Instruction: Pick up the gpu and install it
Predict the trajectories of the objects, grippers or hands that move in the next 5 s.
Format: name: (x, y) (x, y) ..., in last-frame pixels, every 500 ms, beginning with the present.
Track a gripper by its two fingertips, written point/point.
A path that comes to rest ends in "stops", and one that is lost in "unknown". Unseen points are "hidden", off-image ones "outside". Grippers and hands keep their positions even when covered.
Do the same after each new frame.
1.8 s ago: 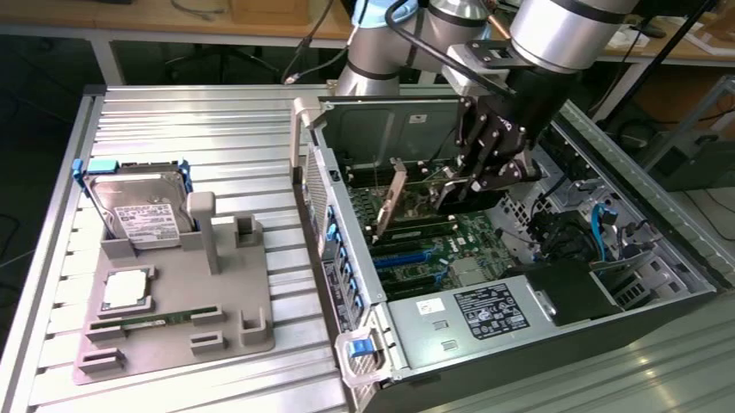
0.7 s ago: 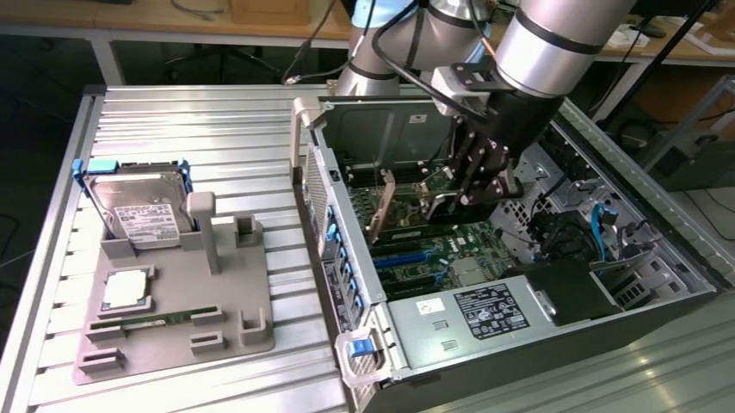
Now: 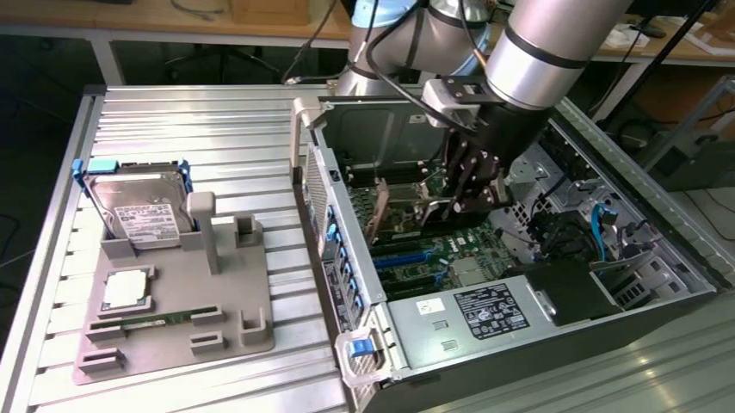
graphics card with metal bracket: (430, 216) (426, 220) (423, 224) (420, 228) (417, 234) (414, 239) (413, 241) stops
gripper: (444, 205)/(449, 215) (439, 210)/(444, 220) (434, 214)/(439, 225) (431, 219)/(436, 230) (424, 225)/(429, 235) (417, 229)/(421, 239) (415, 229)/(420, 239) (414, 231)/(419, 241) (414, 232)/(419, 243) stops

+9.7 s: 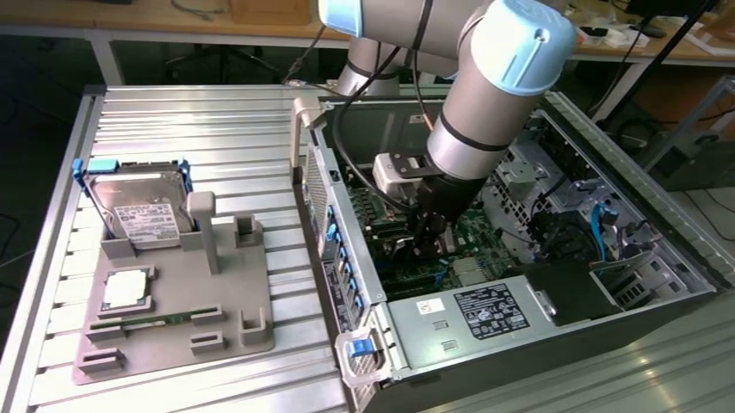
gripper: (405, 247)/(409, 257) (407, 231)/(417, 253) (412, 219)/(422, 242) (414, 225)/(419, 238) (417, 231)/(417, 231) (417, 231)/(417, 231) (417, 231)/(417, 231) (417, 231)/(417, 231) (417, 231)/(417, 231) (415, 234)/(415, 234) (412, 239)/(412, 240)

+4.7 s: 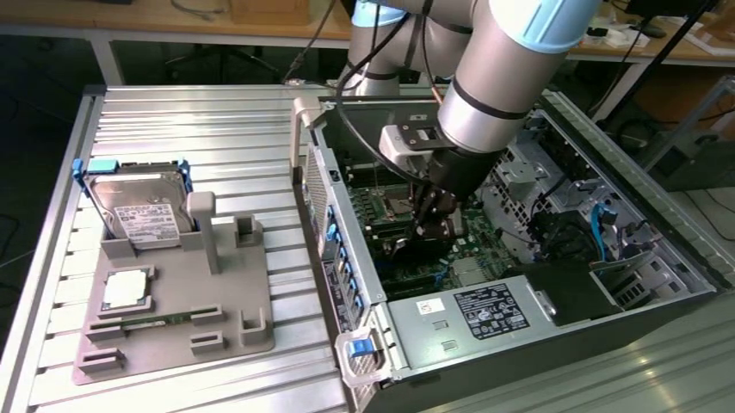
gripper: (414, 236)/(414, 236) (412, 240)/(412, 241) (413, 236)/(413, 237) (412, 233)/(412, 233) (405, 234)/(405, 234) (398, 234)/(398, 234) (392, 234)/(392, 235) (387, 234)/(387, 234) (381, 233)/(381, 233) (374, 233)/(374, 233) (364, 233)/(364, 234)

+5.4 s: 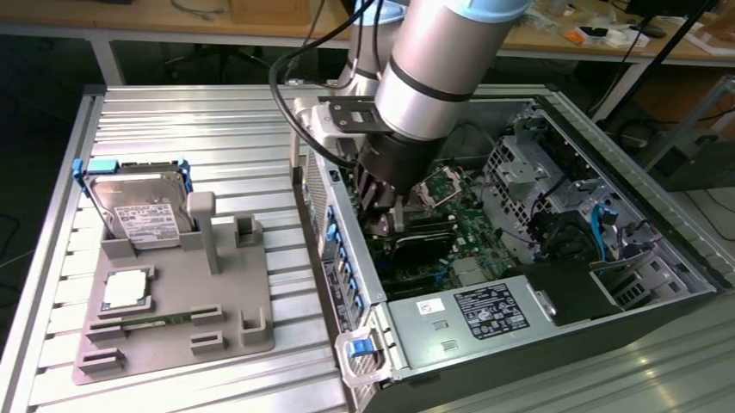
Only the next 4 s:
gripper: (355, 233)/(355, 234) (352, 231)/(353, 231) (352, 227)/(353, 227) (351, 226)/(351, 226) (349, 225)/(349, 225) (348, 226)/(348, 226) (353, 223)/(353, 223) (358, 217)/(358, 218) (371, 217)/(371, 217)

